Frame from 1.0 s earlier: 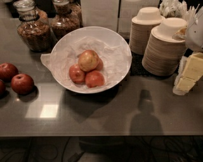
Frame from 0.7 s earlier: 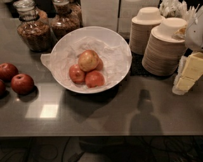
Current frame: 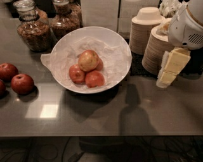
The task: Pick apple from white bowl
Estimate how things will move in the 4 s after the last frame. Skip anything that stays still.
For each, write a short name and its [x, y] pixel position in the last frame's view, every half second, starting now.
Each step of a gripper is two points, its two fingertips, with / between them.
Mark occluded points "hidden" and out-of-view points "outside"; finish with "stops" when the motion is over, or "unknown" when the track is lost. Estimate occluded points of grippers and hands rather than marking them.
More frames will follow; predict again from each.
robot gripper with yellow fingers: [160, 85]/[157, 32] [139, 76]/[139, 26] [121, 70]/[121, 23] [107, 70]/[107, 28] [99, 75]/[98, 36] [94, 76]/[92, 43] [90, 71]/[89, 51] stops

